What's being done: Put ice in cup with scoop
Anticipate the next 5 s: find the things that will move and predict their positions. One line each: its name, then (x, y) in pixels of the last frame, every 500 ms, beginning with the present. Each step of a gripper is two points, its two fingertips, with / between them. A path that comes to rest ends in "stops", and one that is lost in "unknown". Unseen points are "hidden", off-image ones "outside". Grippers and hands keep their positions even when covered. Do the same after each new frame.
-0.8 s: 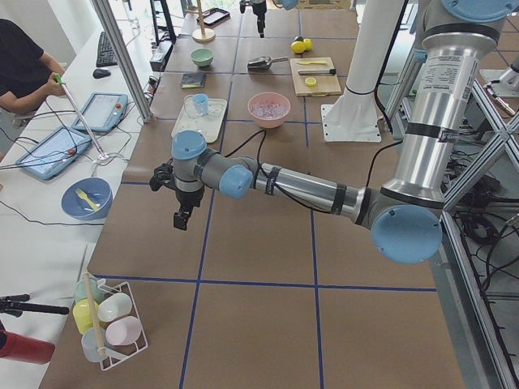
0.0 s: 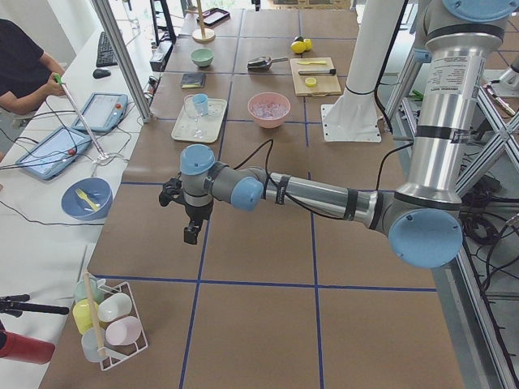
robot's left gripper: (198, 253)/(210, 230) (205, 281)/(216, 253) (212, 281)/(221, 252) (216, 278)/(223, 248) stops

